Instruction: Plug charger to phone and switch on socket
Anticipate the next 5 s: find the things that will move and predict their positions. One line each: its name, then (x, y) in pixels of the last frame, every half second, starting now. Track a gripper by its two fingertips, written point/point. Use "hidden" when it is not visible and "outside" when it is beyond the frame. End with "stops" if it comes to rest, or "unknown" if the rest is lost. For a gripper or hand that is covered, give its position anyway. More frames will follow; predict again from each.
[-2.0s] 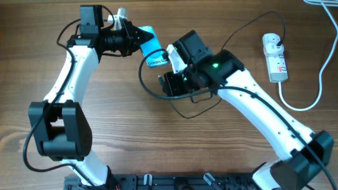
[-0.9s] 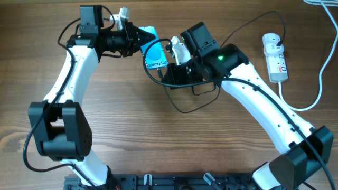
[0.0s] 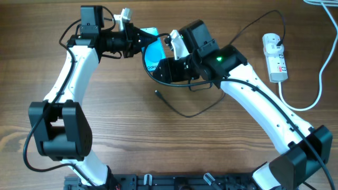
blue Galaxy S25 phone: (153, 50) (117, 44) (111, 44) (127, 43) (143, 43) (150, 42) stops
black charger cable plug: (158, 94) hidden hidden hidden (157, 82) (158, 79) (159, 75) (160, 71) stops
robot's left gripper: (156, 40)/(156, 39) (116, 37)/(116, 37) (109, 38)/(109, 37) (109, 38)/(109, 37) (145, 35)/(145, 35) (150, 29)/(150, 28) (155, 30)/(155, 30) (154, 31)/(154, 31) stops
robot's right gripper: (155, 75)/(168, 73) (158, 99)/(165, 93) (162, 103)/(167, 98) (166, 95)/(166, 95) (164, 98)/(165, 98) (164, 87)/(164, 87) (165, 83)/(166, 83) (163, 83)/(163, 83) (163, 81)/(163, 81) stops

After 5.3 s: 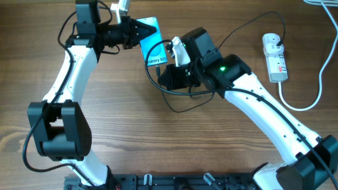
blue Galaxy S25 phone: (152, 41) (152, 41) (135, 46) (117, 49) (99, 51) (96, 52) (93, 52) (93, 51) (93, 49) stops
black charger cable plug: (158, 70) (157, 70) (153, 75) hidden hidden hidden hidden hidden hidden hidden hidden
robot's left gripper: (155, 31)/(156, 31) (155, 31)/(155, 31) (148, 33)/(148, 33) (109, 43)/(109, 42) (96, 45)/(96, 44) (89, 47)/(89, 47) (89, 47)/(89, 47) (90, 40)/(90, 39) stops
robot's right gripper: (160, 80)/(160, 79) (160, 79)/(160, 79) (170, 73)/(171, 72) (154, 80)/(172, 65) (149, 76)/(154, 72) (151, 79)/(155, 76) (149, 81)/(153, 78) (160, 75)/(160, 75) (154, 82)/(160, 78) (158, 84)/(158, 84) (164, 102)/(167, 99)

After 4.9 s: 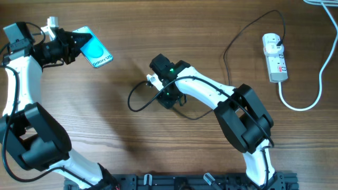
blue Galaxy S25 phone: (93, 47) (93, 47) (101, 44) (116, 37) (122, 34) (124, 33) (126, 31) (125, 30) stops
black charger cable plug: hidden hidden (147, 92) (143, 85) (138, 75) (136, 68) (135, 60) (134, 57) (133, 56) stops
robot's left gripper: (91, 38)/(91, 38) (91, 38)/(91, 38) (98, 36)/(98, 35) (126, 27)/(125, 27) (130, 21)/(130, 20) (130, 21)/(130, 20) (130, 21)/(130, 20) (128, 19)/(128, 19) (127, 18)/(127, 18) stops
robot's right gripper: (164, 105)/(169, 100) (166, 100)/(167, 99) (158, 101)/(158, 101) (147, 92)/(147, 91) (139, 76)/(139, 76) (138, 71)/(138, 71) (138, 66)/(138, 66) (137, 63)/(137, 63) (137, 60)/(137, 60) (137, 63)/(137, 64) (137, 60)/(137, 60)

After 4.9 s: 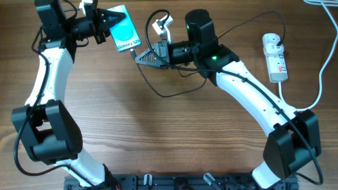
blue Galaxy S25 phone: (124, 28) (124, 28) (124, 28) (124, 28) (123, 28) (123, 27) (124, 27) (121, 35) (119, 46) (95, 56) (95, 56)
black charger cable plug: (133, 54) (133, 53) (133, 53) (133, 54) (132, 54) (138, 65) (147, 79) (148, 81) (147, 80) hidden hidden
robot's left gripper: (125, 18)/(125, 18) (125, 18)/(125, 18) (125, 18)/(125, 17) (125, 18)/(125, 17) (125, 18)/(125, 17) (125, 18)/(125, 17) (125, 17)/(125, 17) (122, 27)/(122, 27) (116, 40)/(116, 39) (92, 50)/(92, 50) (92, 49)/(92, 49)
robot's right gripper: (137, 60)/(137, 60) (136, 57)/(136, 57) (137, 61)/(137, 61) (137, 60)/(137, 60) (135, 60)/(136, 60) (134, 57)/(134, 57) (137, 65)/(137, 65) (152, 97)/(172, 93) (151, 87)/(157, 82) (148, 84)/(152, 81) (154, 84)/(154, 84)

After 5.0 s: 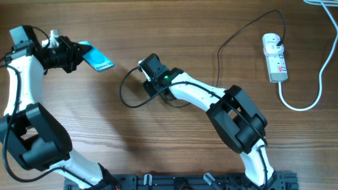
blue Galaxy S25 phone: (95, 56) (96, 50) (96, 50) (98, 49) (106, 45) (145, 45) (175, 64) (204, 72) (197, 61) stops
black charger cable plug: hidden hidden hidden hidden (171, 88) (162, 92) (197, 117) (213, 122) (204, 107) (197, 97) (203, 95)
robot's left gripper: (92, 49)/(92, 49) (95, 42)/(95, 41) (95, 42)/(95, 41) (95, 42)/(95, 41) (106, 35)/(106, 35) (146, 36)/(146, 36) (179, 57)/(179, 57) (207, 63)/(207, 63) (202, 51)/(202, 51) (203, 53)/(204, 52) (202, 54)/(203, 54)
robot's right gripper: (154, 84)/(154, 84) (168, 91)/(173, 88) (168, 96)/(171, 94) (169, 93)/(170, 92) (175, 94)/(176, 94) (166, 99)/(166, 99) (200, 124)/(200, 124) (215, 131)/(215, 131) (205, 114)/(205, 114) (197, 104)/(198, 104) (203, 103)/(203, 103)

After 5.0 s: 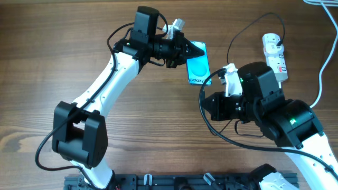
robot's right gripper: (203, 103)/(203, 103) (201, 102)/(202, 102) (200, 100)/(200, 100) (200, 100)/(200, 100) (201, 100)/(201, 100) (201, 101)/(201, 101) (200, 100)/(201, 100) (199, 98)/(199, 98) stops

